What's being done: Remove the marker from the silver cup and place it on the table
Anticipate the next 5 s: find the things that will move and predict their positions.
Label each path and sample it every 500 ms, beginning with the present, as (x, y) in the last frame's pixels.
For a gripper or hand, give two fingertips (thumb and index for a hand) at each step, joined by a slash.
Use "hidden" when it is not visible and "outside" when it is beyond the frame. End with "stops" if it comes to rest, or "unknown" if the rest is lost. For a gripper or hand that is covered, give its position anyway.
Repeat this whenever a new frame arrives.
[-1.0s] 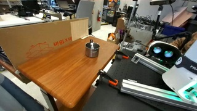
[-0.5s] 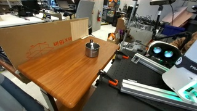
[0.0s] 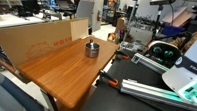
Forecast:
black and white marker: (92, 46) (92, 46) (92, 46) (92, 46) (92, 46) (92, 46) (92, 46) (92, 46) (92, 46) (91, 46) (88, 41)
human hand: outside outside (185, 1)/(181, 2) (181, 6)/(175, 9) (177, 14)/(170, 18) (174, 21)/(167, 24) (172, 26)/(165, 29) (171, 28)/(164, 31) (171, 28)/(164, 31) (171, 24)/(164, 27) (171, 12)/(164, 16)
gripper: (135, 0)/(135, 1) (135, 0)/(135, 1) (135, 0)/(135, 1) (127, 10)/(126, 10) (116, 26)/(110, 27) (105, 34)/(96, 35) (99, 40)/(88, 40) (95, 41)/(84, 42) (92, 42)/(88, 43) (91, 42)/(88, 42) (87, 34)/(85, 34)

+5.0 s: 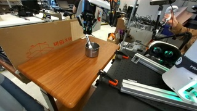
black and white marker: (88, 41) (88, 23) (87, 25) (84, 31) (85, 35) (87, 38) (88, 41) stops
human hand: (171, 12)/(164, 16) (166, 18)/(160, 22) (162, 25)/(157, 28) (161, 32)/(156, 34) (162, 35)/(158, 37) (164, 38)/(160, 40) (165, 40)/(161, 41) (165, 38)/(161, 40) (169, 27)/(164, 30) (174, 16)/(168, 19) (176, 10)/(170, 13)
gripper: (87, 34)/(85, 34) (89, 17)/(87, 15) (89, 22)/(87, 21) (87, 28)/(85, 27) (90, 35)/(87, 34) (90, 39)/(88, 39) (90, 40)/(88, 40) (92, 39)/(85, 39) (92, 37)/(83, 36) (93, 29)/(83, 27) (98, 20)/(87, 16)

